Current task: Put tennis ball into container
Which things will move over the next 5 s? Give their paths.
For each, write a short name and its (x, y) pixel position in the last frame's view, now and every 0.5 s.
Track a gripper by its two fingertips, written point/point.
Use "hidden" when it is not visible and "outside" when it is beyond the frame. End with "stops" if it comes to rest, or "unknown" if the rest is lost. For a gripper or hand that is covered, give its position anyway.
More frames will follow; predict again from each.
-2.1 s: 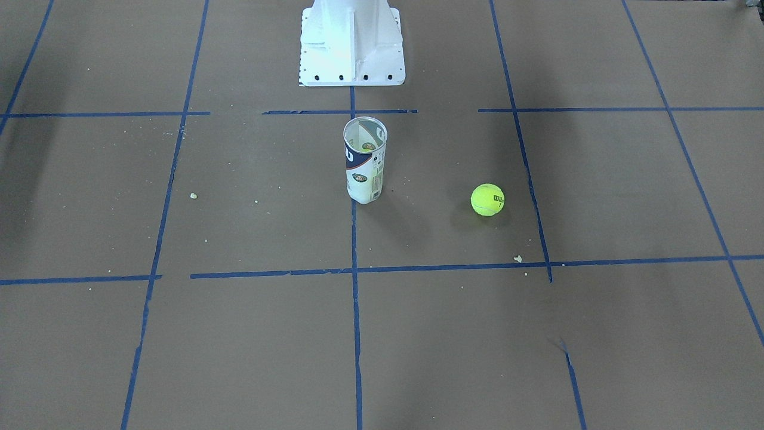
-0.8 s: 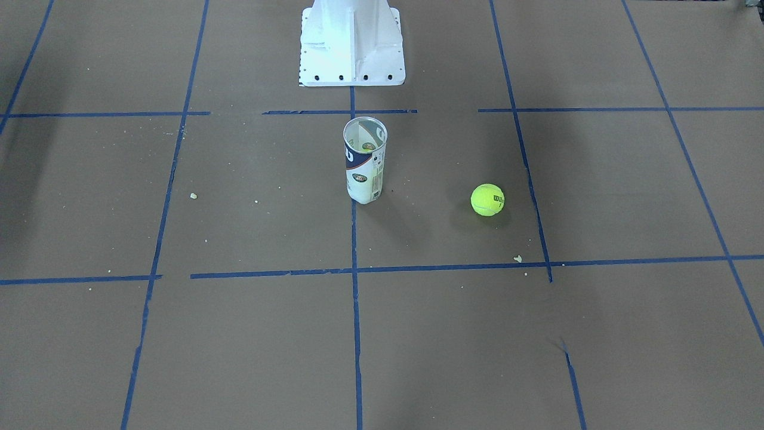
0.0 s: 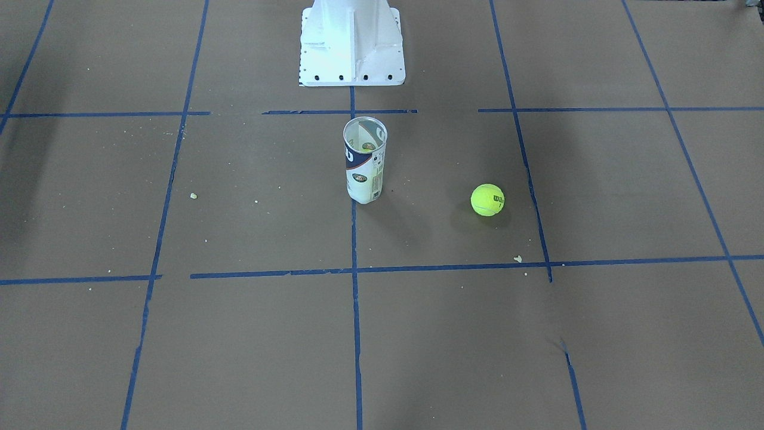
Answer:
robot's left gripper: outside (702, 190)/(656, 190) (598, 197)/(555, 200) (545, 194)/(504, 198) (520, 193)/(481, 197) (508, 191)/(470, 196) (504, 190)/(466, 193) (509, 194)/(471, 198) (514, 198)/(476, 203) (509, 199)/(472, 204) (508, 202)/(471, 207)

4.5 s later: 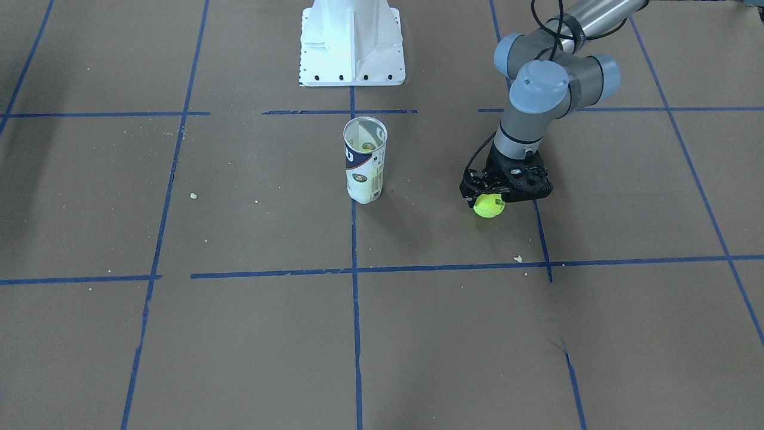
yellow tennis ball: (488, 202) (488, 202) (488, 200) (502, 184) (516, 168) (494, 137) (461, 115) (410, 121) (393, 129) (375, 137) (365, 142)
robot's left gripper: (509, 199)/(472, 204) (508, 202)/(471, 207) (503, 203)/(471, 207) (509, 198)/(482, 202) (533, 165)/(502, 170) (530, 121)/(497, 127) (462, 119)/(429, 126) (411, 125)/(377, 134) (388, 126)/(355, 135) (384, 125)/(352, 134) (391, 120)/(345, 133)

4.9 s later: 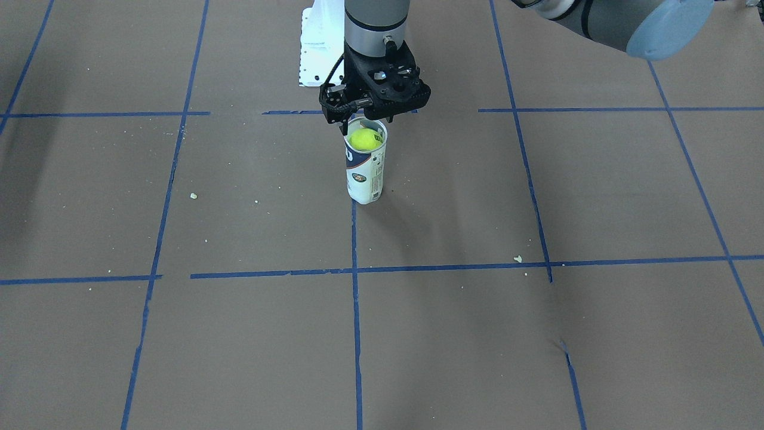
robot's left gripper: (391, 120)/(345, 133) (393, 119)/(346, 132) (439, 119)/(392, 127) (565, 151)/(513, 152) (750, 185)/(689, 180) outside outside outside stops

